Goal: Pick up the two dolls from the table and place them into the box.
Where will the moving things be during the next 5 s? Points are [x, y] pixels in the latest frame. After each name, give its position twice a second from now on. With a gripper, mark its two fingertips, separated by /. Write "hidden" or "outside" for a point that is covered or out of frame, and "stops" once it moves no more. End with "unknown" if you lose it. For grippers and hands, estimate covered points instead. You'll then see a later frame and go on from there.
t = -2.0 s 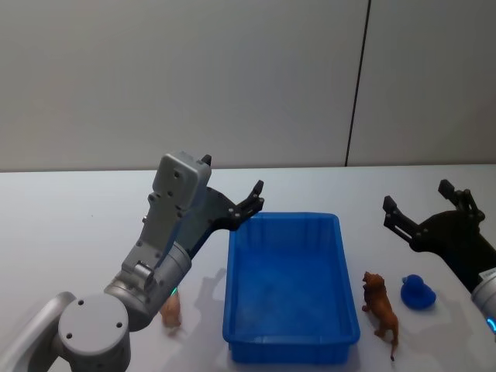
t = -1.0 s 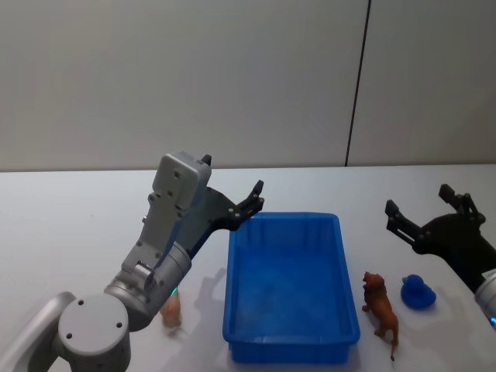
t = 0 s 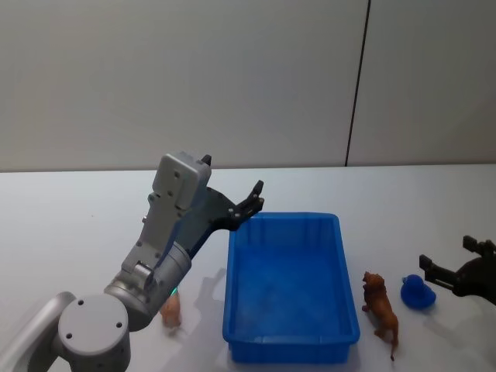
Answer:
blue rubber duck: [418, 293] [418, 293] [418, 293] [418, 293] [415, 290] [403, 249] [370, 216] [324, 234] [315, 298] [308, 302] [308, 310]
robot's right gripper: [422, 262]/[463, 243] [417, 283]/[454, 261] [407, 297]/[442, 274] [401, 304]/[429, 284] [404, 299]/[421, 287] [401, 264]/[416, 254] [366, 225]/[377, 216] [319, 242]/[328, 233] [298, 260]/[322, 236] [323, 255]/[357, 226] [359, 268]/[394, 242]

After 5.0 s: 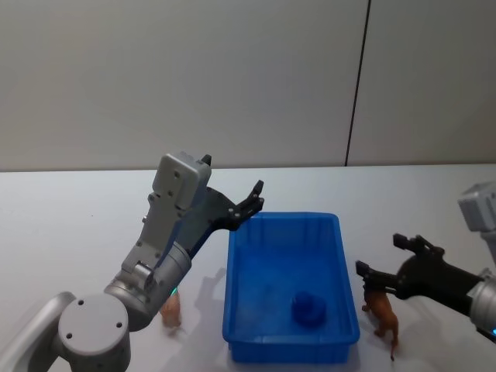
blue rubber duck: [308, 310] [308, 310] [308, 310] [308, 310] [308, 310] [308, 310] [308, 310] [308, 310] [308, 313] [308, 325] [308, 325]
brown toy lion: [381, 308] [381, 308] [381, 308] [381, 308] [377, 305] [378, 280] [373, 229] [338, 215] [300, 268] [275, 268] [275, 268]
robot's right gripper: [359, 268]/[394, 242] [379, 300]/[414, 275] [380, 326]/[413, 299] [374, 331]/[403, 310] [377, 323]/[390, 314] [380, 299]/[391, 292] [378, 244]/[390, 236] [340, 223]/[351, 214] [309, 241]/[325, 228] [307, 244]/[340, 220] [345, 244]/[380, 221]

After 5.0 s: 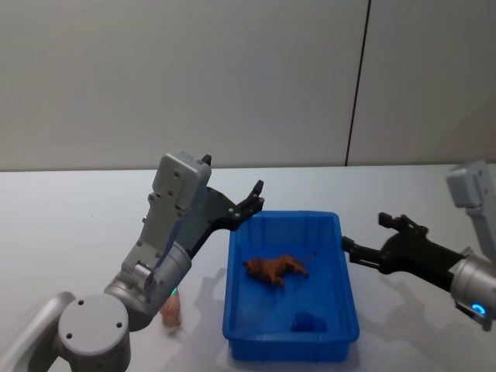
pink toy pig: [170, 295] [170, 295] [170, 295] [170, 295] [170, 295] [170, 295] [170, 295] [171, 284] [174, 255] [192, 222] [234, 201]
robot's left gripper: [208, 157]/[258, 182] [199, 160]/[249, 185] [157, 193]/[209, 215] [139, 239]/[191, 258] [140, 265]/[189, 283] [143, 276]/[190, 293] [148, 286]/[190, 300] [160, 290]/[182, 298] [161, 271]/[179, 277] [172, 219]/[191, 227] [224, 201]/[243, 211]
robot's right gripper: [345, 244]/[380, 221] [363, 246]/[398, 222] [368, 246]/[404, 222] stops

